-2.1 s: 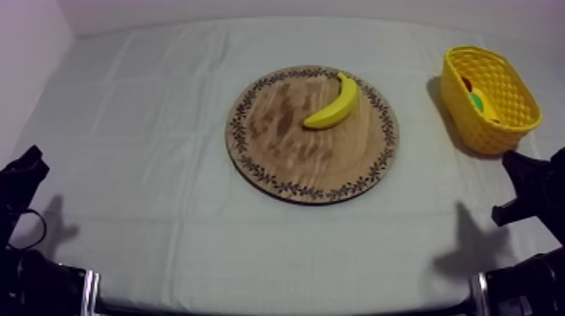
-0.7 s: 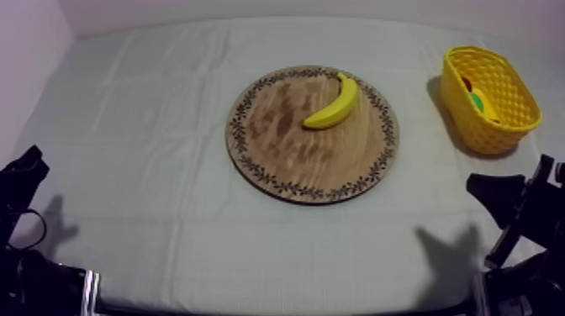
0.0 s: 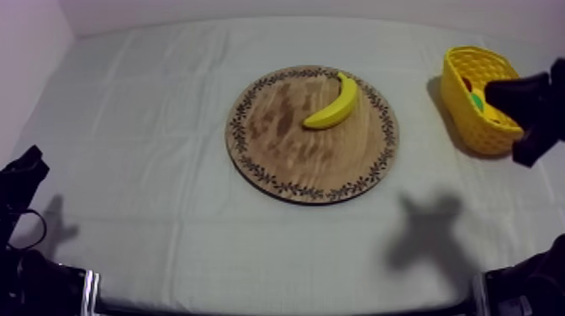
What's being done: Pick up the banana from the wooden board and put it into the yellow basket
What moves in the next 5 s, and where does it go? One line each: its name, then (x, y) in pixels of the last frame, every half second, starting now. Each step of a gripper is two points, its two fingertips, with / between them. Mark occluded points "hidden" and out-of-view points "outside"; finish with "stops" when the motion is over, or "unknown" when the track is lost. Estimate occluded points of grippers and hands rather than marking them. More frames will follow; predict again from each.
robot's right gripper: (489, 84)/(489, 84) (435, 24)/(435, 24) outside (375, 3)/(375, 3) outside (363, 13)/outside (367, 33)/outside (368, 83)/(349, 33) (368, 116)/(350, 70) (349, 125)/(332, 82) (341, 121)/(327, 82)

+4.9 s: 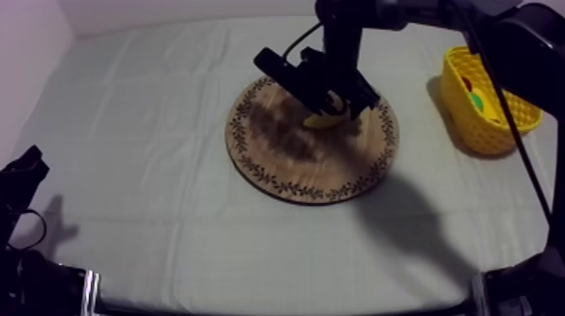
yellow banana: (336, 106) (338, 95) (339, 84) (340, 72) (346, 33) (355, 33) (399, 26) (448, 25) (487, 35) (515, 52) (509, 74)
robot's right gripper: (341, 121)/(327, 81) (342, 119)/(334, 96) (340, 113)/(335, 97) (349, 81)/(342, 64) (360, 43)/(354, 22) (363, 49)/(364, 29) (398, 37)/(407, 22) (433, 25)/(446, 17) (472, 27)/(487, 24) (496, 33)/(512, 32) (491, 54)/(506, 53)

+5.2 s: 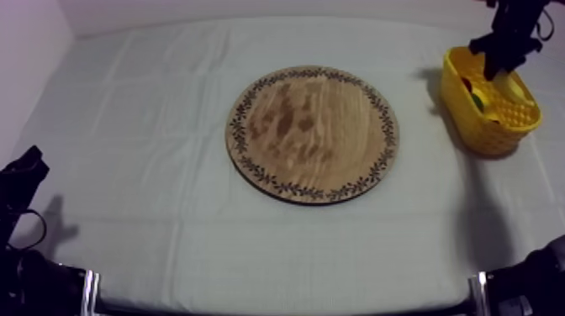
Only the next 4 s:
yellow banana: (507, 83) (495, 98) (493, 106) stops
robot's right gripper: (485, 71)/(500, 70) (473, 84)/(497, 82) (469, 79)/(504, 76) (479, 63)/(511, 61) (511, 69)/(532, 68) (525, 91)/(535, 90) (516, 139)/(517, 139) (518, 156)/(518, 156) (514, 157)/(514, 157)

